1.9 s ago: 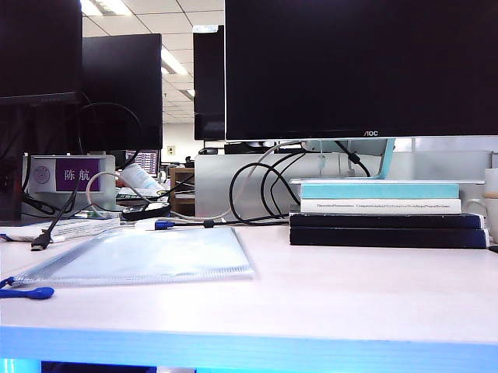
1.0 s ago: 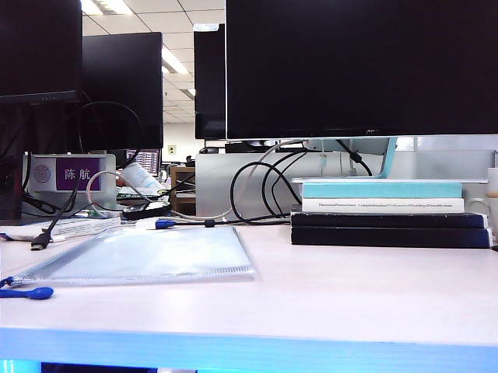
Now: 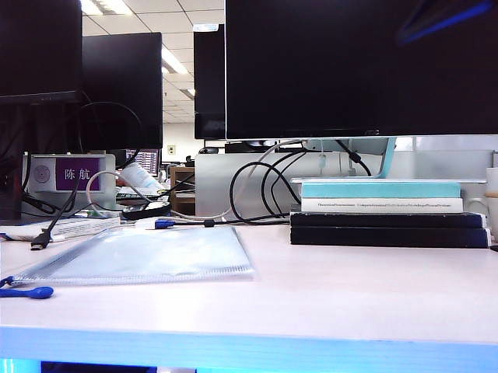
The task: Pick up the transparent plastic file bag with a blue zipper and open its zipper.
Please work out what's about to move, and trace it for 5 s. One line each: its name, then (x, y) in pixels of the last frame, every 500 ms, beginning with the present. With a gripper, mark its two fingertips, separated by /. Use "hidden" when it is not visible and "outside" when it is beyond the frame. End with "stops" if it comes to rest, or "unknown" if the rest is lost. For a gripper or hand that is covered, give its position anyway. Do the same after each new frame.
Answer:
transparent mesh file bag with blue zipper: (151, 253) (151, 253) (151, 253) (151, 253) (157, 250) (162, 248) (168, 245) (188, 242) (197, 243) stops
robot's left gripper: outside outside outside outside outside outside outside outside outside/(9, 81) outside/(22, 100) outside/(24, 90)
robot's right gripper: (395, 35)/(397, 37) (285, 177)/(296, 177) (237, 252)/(254, 226) (235, 286)/(249, 256) (240, 214)/(241, 212) (265, 273)/(272, 255) (257, 270)/(258, 269) (280, 260)/(281, 258) (286, 161)/(286, 159) (230, 156)/(240, 149) (129, 244)/(148, 221)

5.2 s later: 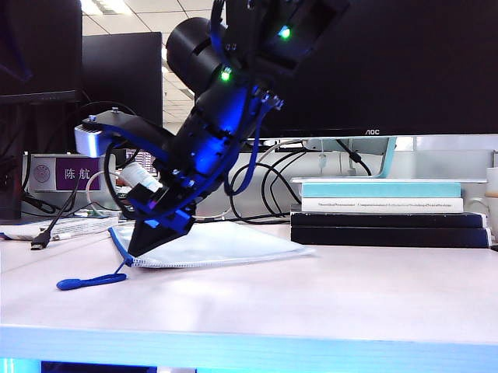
transparent mesh file bag with blue zipper: (199, 243) (202, 244) (211, 231) (203, 203) (197, 184) (193, 182) (192, 182) (192, 182) (187, 189) (181, 196) (185, 182)
robot's left gripper: outside/(26, 87) outside/(27, 86) outside/(27, 94) outside/(37, 105) (61, 149)/(100, 146) (125, 173)/(154, 162) (149, 141)/(171, 132) (168, 156)/(170, 155) (165, 151)/(166, 151) (155, 87)/(156, 87) (158, 69)/(159, 68)
robot's right gripper: (126, 256)/(145, 231) (132, 276)/(140, 264) (168, 226)/(170, 224) (183, 148)/(185, 146) (171, 107)/(173, 106) (165, 98)/(167, 97) (160, 95)/(162, 95) (159, 96)/(161, 96) (155, 101)/(177, 94) (164, 92)/(192, 86) (144, 77)/(176, 78)

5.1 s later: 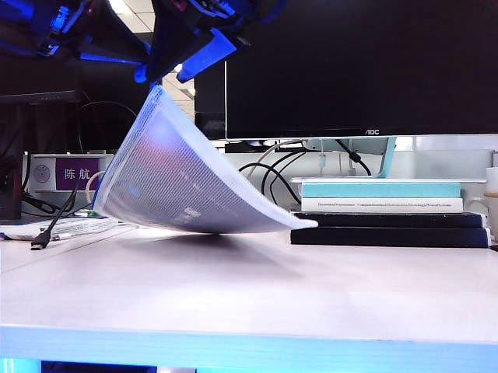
transparent mesh file bag with blue zipper: (185, 180) (195, 170) (201, 170) (217, 140) (256, 144) (307, 209) (344, 273) stops
robot's left gripper: (159, 66)/(160, 66) (166, 48)/(167, 47) (159, 68)/(160, 67) (125, 99)/(127, 99) (54, 117)/(56, 117) (105, 95)/(144, 82) (85, 83)/(126, 71) outside/(1, 13) outside outside outside
robot's right gripper: (142, 74)/(175, 76) (153, 84)/(163, 85) (178, 96)/(180, 96) (195, 18)/(198, 19) outside (379, 116)/(380, 116) (395, 129)/(431, 128) outside outside outside outside

